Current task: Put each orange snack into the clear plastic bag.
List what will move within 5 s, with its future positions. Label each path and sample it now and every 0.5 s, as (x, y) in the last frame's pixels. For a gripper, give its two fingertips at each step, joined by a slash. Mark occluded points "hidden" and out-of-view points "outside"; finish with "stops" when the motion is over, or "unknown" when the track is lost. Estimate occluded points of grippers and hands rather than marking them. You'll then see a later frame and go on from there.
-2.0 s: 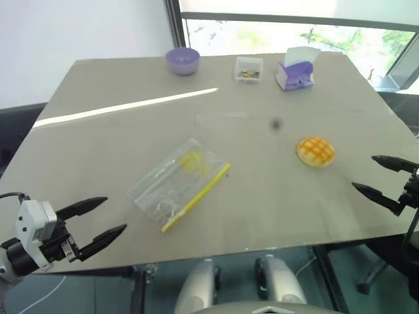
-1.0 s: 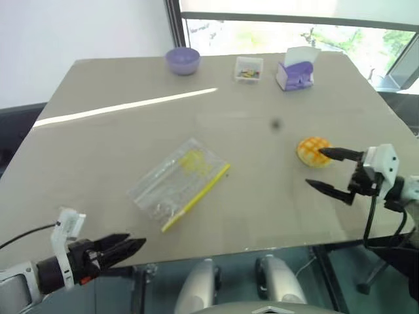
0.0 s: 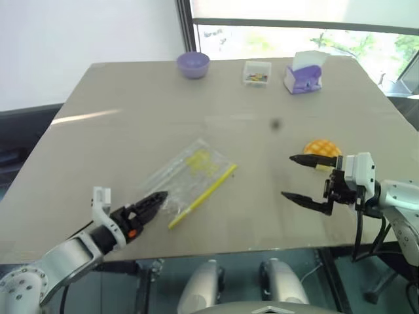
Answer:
clear zip bag with yellow seal: (186, 183) (206, 168) (217, 161) (225, 141) (223, 137) (222, 135) (217, 131) (212, 132) (215, 132) (226, 136) (228, 136)
round orange bun: (322, 154) (323, 156) (326, 157) (326, 156) (324, 155) (319, 152) (319, 150) (318, 150) stops
left gripper: (164, 195)/(168, 192) (180, 178)/(185, 173) (192, 171)/(194, 169) (202, 137)/(203, 136) (194, 133)/(196, 133) (175, 139)/(179, 141) (191, 145)/(204, 161) (198, 146)/(206, 156) (194, 147)/(196, 148) (198, 139)/(198, 141) (198, 137)/(199, 139)
right gripper: (289, 158)/(281, 192) (291, 158)/(281, 195) (287, 160)/(274, 194) (258, 140)/(249, 168) (254, 131)/(249, 148) (255, 124)/(256, 129) (247, 120)/(248, 124) (241, 119)/(242, 123) (237, 123)/(236, 128) (249, 137)/(248, 141) (255, 134)/(248, 149)

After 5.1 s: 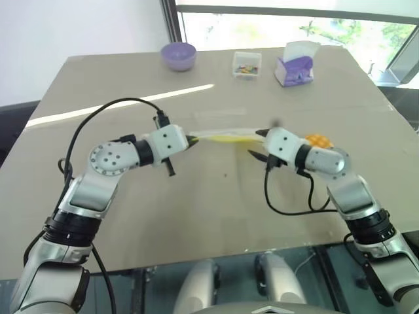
clear zip bag with yellow seal: (228, 136) (227, 135) (227, 135) (226, 136) (223, 138) (219, 140) (220, 141) (221, 140) (226, 136) stops
left gripper: (198, 137)/(199, 139) (197, 137)/(199, 140) (199, 138)/(200, 140) (201, 140)/(203, 142) (203, 144)/(205, 147) (205, 150)/(206, 152) (203, 149)/(205, 151) (202, 147)/(203, 150) (200, 144)/(202, 147) (199, 142)/(201, 145) (198, 139)/(200, 142)
right gripper: (255, 132)/(247, 150) (241, 133)/(236, 146) (225, 135)/(224, 141) (221, 137)/(221, 141) (225, 141)/(224, 145) (234, 148)/(233, 153) (235, 146)/(234, 152) (245, 134)/(240, 147) (242, 139)/(242, 147) (269, 140)/(263, 150) (300, 142)/(289, 155)

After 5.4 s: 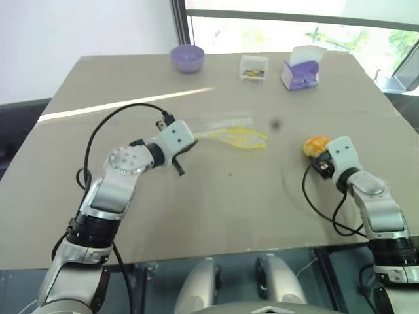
clear zip bag with yellow seal: (227, 132) (227, 131) (229, 132) (227, 137) (222, 141) (224, 142) (224, 136) (225, 136) (225, 135) (230, 125) (236, 114)
round orange bun: (319, 149) (282, 142) (254, 140) (242, 140) (234, 141) (233, 147) (236, 143) (237, 143) (238, 141) (245, 131) (251, 121)
left gripper: (196, 137)/(198, 140) (198, 135)/(200, 138) (204, 135)/(206, 138) (212, 141)/(214, 144) (218, 146)/(220, 149) (203, 141)/(205, 144) (200, 130)/(203, 132) (202, 130)/(204, 132) (201, 130)/(204, 133) (210, 118)/(212, 120) (219, 105)/(221, 107)
right gripper: (325, 144)/(310, 159) (289, 140)/(280, 152) (262, 137)/(254, 150) (249, 136)/(241, 148) (242, 136)/(233, 147) (262, 124)/(248, 149) (265, 139)/(257, 168) (263, 142)/(252, 169) (262, 147)/(259, 150) (268, 129)/(266, 133) (275, 111)/(273, 115)

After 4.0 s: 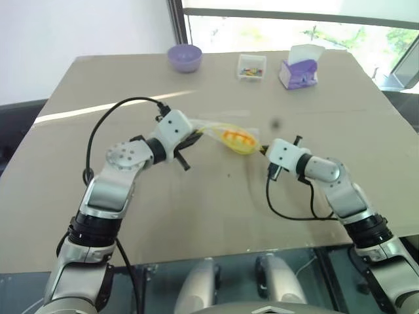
clear zip bag with yellow seal: (225, 135) (230, 125) (236, 114) (245, 113) (248, 102) (251, 90) (248, 136) (243, 144) stops
round orange bun: (238, 141) (245, 131) (251, 121) (263, 120) (265, 104) (267, 88) (259, 135) (256, 145) stops
left gripper: (201, 130)/(204, 133) (210, 118)/(212, 120) (219, 105)/(221, 107) (221, 106)/(223, 108) (223, 87)/(226, 90) (225, 69)/(228, 71) (226, 134)/(228, 136) (223, 147)/(224, 150) (222, 150)/(222, 154) stops
right gripper: (262, 147)/(259, 150) (268, 129)/(266, 133) (275, 111)/(273, 115) (284, 101)/(282, 105) (294, 85)/(293, 89) (304, 69)/(303, 73) (297, 134)/(291, 148) (259, 142)/(253, 160) (235, 146)/(233, 154) (227, 149)/(226, 155) (227, 150)/(226, 156)

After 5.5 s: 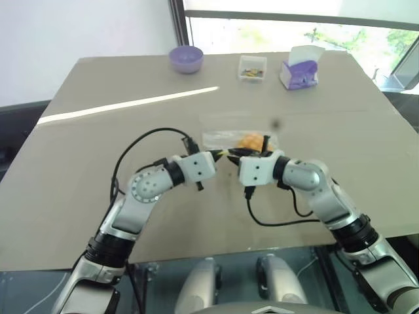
clear zip bag with yellow seal: (241, 145) (241, 145) (241, 145) (243, 147) (242, 147) (240, 146) (234, 144) (234, 144) (235, 145) (239, 136) (245, 121)
round orange bun: (253, 146) (253, 146) (253, 146) (255, 148) (256, 148) (254, 147) (246, 147) (246, 147) (247, 147) (254, 140) (265, 129)
left gripper: (223, 150)/(223, 154) (223, 150)/(223, 154) (223, 150)/(223, 154) (224, 154)/(223, 159) (217, 152)/(217, 157) (212, 151)/(212, 155) (201, 145)/(202, 149) (202, 145)/(203, 148) (204, 144)/(205, 148) (205, 125)/(207, 129) (207, 94)/(210, 99)
right gripper: (228, 150)/(227, 156) (228, 150)/(228, 156) (228, 150)/(228, 156) (233, 156)/(232, 161) (257, 157)/(256, 161) (278, 152)/(277, 158) (289, 149)/(283, 165) (274, 156)/(266, 173) (267, 156)/(261, 167) (276, 132)/(273, 137) (291, 85)/(287, 93)

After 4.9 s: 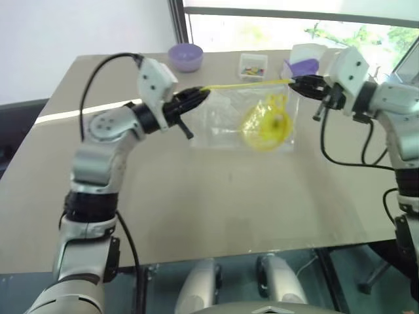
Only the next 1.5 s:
clear zip bag with yellow seal: (245, 118) (244, 132) (242, 146) (244, 152)
round orange bun: (266, 128) (261, 135) (255, 142) (254, 145)
left gripper: (208, 88)/(210, 92) (203, 117)/(210, 130) (198, 147)/(209, 168) (189, 160)/(205, 187)
right gripper: (291, 78)/(288, 84) (291, 112)/(283, 126) (290, 145)/(278, 168) (299, 158)/(285, 184)

